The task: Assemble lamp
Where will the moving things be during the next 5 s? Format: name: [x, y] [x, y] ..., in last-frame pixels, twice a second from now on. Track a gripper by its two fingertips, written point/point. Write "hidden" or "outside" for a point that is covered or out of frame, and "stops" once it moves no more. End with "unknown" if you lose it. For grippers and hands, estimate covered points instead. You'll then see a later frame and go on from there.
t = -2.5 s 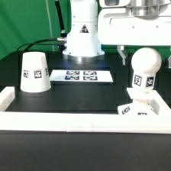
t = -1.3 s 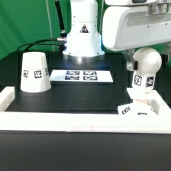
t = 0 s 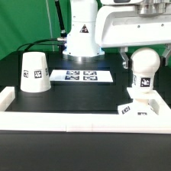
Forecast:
gripper: [132, 67]/[159, 65] [129, 66]/[159, 67] [133, 64]/[158, 68] [137, 64]/[156, 70] [134, 64]/[161, 70] [130, 67]/[165, 69] [129, 70]/[163, 68] [134, 71]/[162, 67] [136, 73]/[155, 66] [137, 72]/[153, 67] [134, 71]/[158, 68]

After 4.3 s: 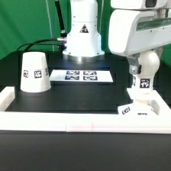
gripper: [137, 72]/[153, 67] [136, 72]/[155, 67] [132, 70]/[160, 69] [132, 68]/[160, 72] [134, 68]/[159, 73] [135, 67]/[162, 73] [132, 68]/[165, 72] [130, 70]/[165, 71] [132, 72]/[162, 69] [136, 73]/[156, 67] [139, 73]/[153, 67]

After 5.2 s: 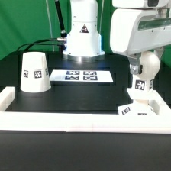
gripper: [138, 72]/[153, 67] [134, 71]/[157, 68] [130, 69]/[159, 70] [130, 68]/[158, 72] [134, 66]/[156, 73] [133, 66]/[159, 73] [128, 69]/[162, 72] [128, 71]/[162, 70] [131, 73]/[159, 69] [133, 74]/[153, 68] [134, 73]/[152, 68]

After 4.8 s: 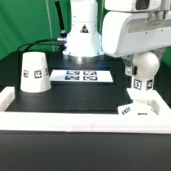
white lamp bulb: [144, 72] [143, 72] [143, 71] [141, 71] [139, 70] [137, 70] stops
white lamp base: [139, 107] [139, 107] [139, 106] [135, 105] [134, 105] [133, 106] stops
gripper: [134, 73]/[152, 68] [131, 73]/[155, 69] [129, 70]/[158, 71] [130, 67]/[156, 72] [133, 66]/[157, 72] [128, 53]/[159, 57] [116, 42]/[145, 45] [115, 43]/[144, 46] [80, 44]/[107, 46] [80, 45]/[107, 47] [72, 45]/[96, 47]

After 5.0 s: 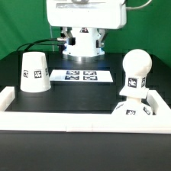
white lamp shade: [35, 73] [35, 73] [35, 73] [35, 73] [35, 73] [35, 73] [35, 72] [36, 72] [54, 52] [77, 28] [79, 27]
gripper: [72, 45]/[96, 47] [57, 48]/[80, 50] [52, 49]/[76, 51] [39, 52]/[63, 54] [35, 57]/[58, 59] [37, 62]/[56, 64] [46, 63]/[47, 63] [46, 63]/[47, 63] [62, 48]/[64, 48] [88, 16]/[90, 16] [91, 14]/[92, 14]

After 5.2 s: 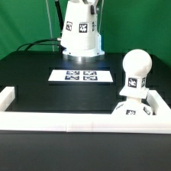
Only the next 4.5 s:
white lamp base: [133, 106] [133, 106] [133, 106] [133, 106] [133, 106] [133, 106] [133, 106] [133, 105] [130, 105] [125, 105]
white lamp shade: [79, 26] [102, 19] [120, 15] [124, 18] [133, 24] [137, 38] [139, 55] [138, 67] [134, 71] [127, 73]
gripper: [91, 14]/[92, 14] [121, 6]/[123, 6] [134, 1]/[136, 1] [137, 3]/[139, 2] [151, 10]/[154, 9] [156, 23]/[158, 23] [156, 41]/[158, 41] [159, 52]/[161, 52] [150, 52]/[169, 52] [137, 39]/outside

